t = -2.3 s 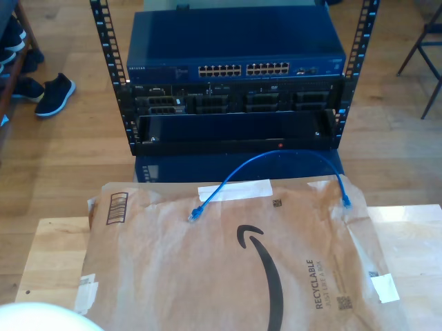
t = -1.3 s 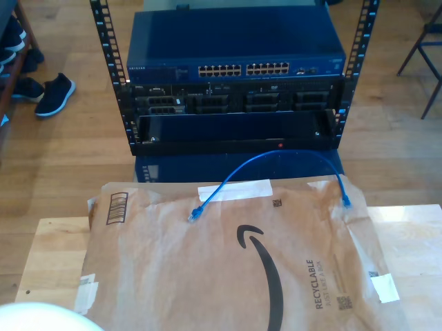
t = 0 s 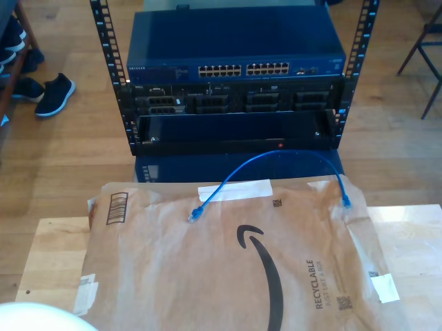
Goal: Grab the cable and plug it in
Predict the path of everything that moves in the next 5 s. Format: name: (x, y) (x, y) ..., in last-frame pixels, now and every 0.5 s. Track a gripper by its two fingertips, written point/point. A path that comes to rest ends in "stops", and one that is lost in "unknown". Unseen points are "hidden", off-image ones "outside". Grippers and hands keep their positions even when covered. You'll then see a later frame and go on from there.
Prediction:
blue ethernet cable: (274, 152) (274, 152) (274, 152) (274, 152) (274, 152) (274, 153) (274, 153) (300, 143) (362, 115) (388, 155) (385, 221)
robot's left gripper: outside outside outside (67, 329)/(81, 288) (69, 327)/(83, 287) (70, 319)/(83, 279) (71, 320)/(84, 279) (71, 319)/(83, 278) (93, 262)/(100, 221) (124, 224)/(127, 182) (169, 183)/(168, 141)
robot's right gripper: outside outside outside (331, 214)/(364, 245) (228, 176)/(252, 200) (209, 180)/(232, 203) (211, 188)/(231, 207) (220, 198)/(222, 200) (265, 115)/(266, 118) (344, 98)/(346, 102) (307, 200)/(308, 204)

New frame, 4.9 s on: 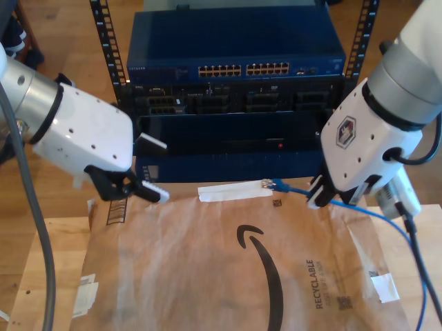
blue ethernet cable: (390, 223) (363, 217) (360, 214) (358, 218) (352, 220) (352, 219) (352, 220) (352, 221) (352, 221) (352, 221) (333, 218)
robot's left gripper: (162, 194)/(160, 152) (204, 128)/(207, 88) (221, 149)/(231, 115) (228, 136)/(236, 105) (232, 135)/(238, 109) (235, 131)/(238, 115) (237, 129)/(239, 118) (238, 134)/(239, 129) (237, 133)/(238, 124) (236, 131)/(237, 123) (236, 129)/(237, 125)
robot's right gripper: (318, 196)/(319, 201) (299, 169)/(300, 173) (295, 153)/(295, 157) (289, 154)/(289, 158) (280, 157)/(280, 161) (280, 155)/(280, 159) (280, 156)/(280, 159) (279, 156)/(279, 160) (279, 157)/(280, 161) (280, 158)/(280, 161) (278, 156)/(279, 172)

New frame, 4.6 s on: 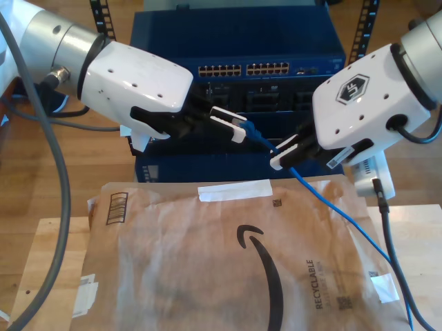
blue ethernet cable: (352, 221) (328, 217) (312, 210) (301, 199) (291, 197) (294, 204) (298, 205) (304, 207) (310, 207) (316, 206) (324, 203)
robot's left gripper: (236, 131)/(238, 125) (218, 121)/(219, 117) (187, 91)/(189, 89) (179, 102)/(183, 101) (169, 101)/(174, 100) (169, 104)/(174, 103) (173, 109)/(179, 109) (181, 112)/(186, 111) (181, 111)/(187, 111) (181, 111)/(187, 111) (157, 110)/(193, 107)
robot's right gripper: (280, 158)/(280, 162) (283, 134)/(285, 169) (308, 36)/(301, 103) (222, 42)/(226, 116) (230, 61)/(230, 136) (206, 77)/(209, 151) (204, 86)/(206, 146) (201, 94)/(203, 140) (201, 98)/(202, 130) (201, 102)/(201, 117) (198, 107)/(199, 117)

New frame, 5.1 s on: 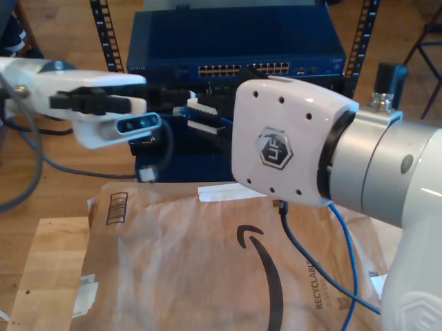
blue ethernet cable: (326, 202) (349, 197) (363, 207) (356, 206) (349, 202) (339, 199) (334, 196) (333, 194) (324, 195) (312, 202) (312, 205)
robot's left gripper: (141, 106)/(185, 101) (67, 200)/(88, 184) outside outside outside outside outside outside stops
robot's right gripper: (198, 108)/(198, 117) (243, 80)/(242, 88) (286, 94)/(285, 101) (280, 107)/(280, 113) (270, 104)/(271, 109) (261, 100)/(261, 105) (255, 98)/(256, 103) (261, 101)/(261, 106) (251, 106)/(252, 111) (225, 105)/(227, 109) (209, 105)/(211, 109)

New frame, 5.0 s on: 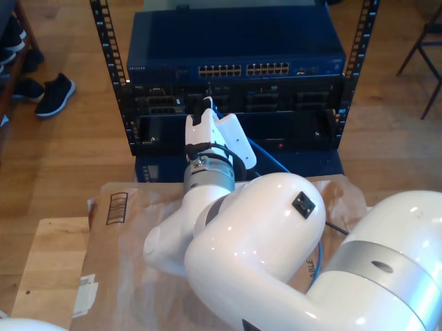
blue ethernet cable: (312, 205) (310, 214) (307, 212) (318, 196) (336, 181) (339, 181) (336, 178) (337, 176) stops
robot's right gripper: (209, 105)/(211, 109) (211, 117)/(213, 122) (214, 105)/(216, 109) (258, 88)/(258, 93) (287, 79)/(286, 84) (291, 82)/(290, 86) (290, 79)/(289, 82) (287, 76)/(286, 80) (291, 74)/(291, 78) (289, 74)/(289, 78) (288, 74)/(287, 77)

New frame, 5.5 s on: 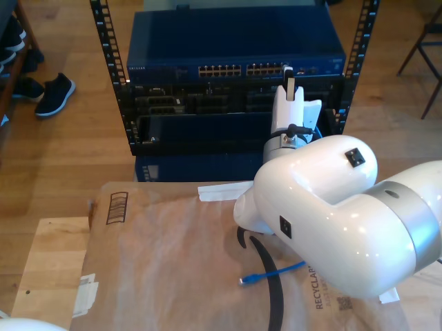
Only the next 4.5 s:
robot's right gripper: (288, 74)/(288, 78) (288, 73)/(287, 77) (288, 74)/(288, 78) (288, 73)/(288, 76) (287, 72)/(286, 76) (286, 74)/(285, 77) (285, 70)/(284, 74) (283, 68)/(282, 72) (280, 66)/(279, 74) (284, 73)/(282, 87)

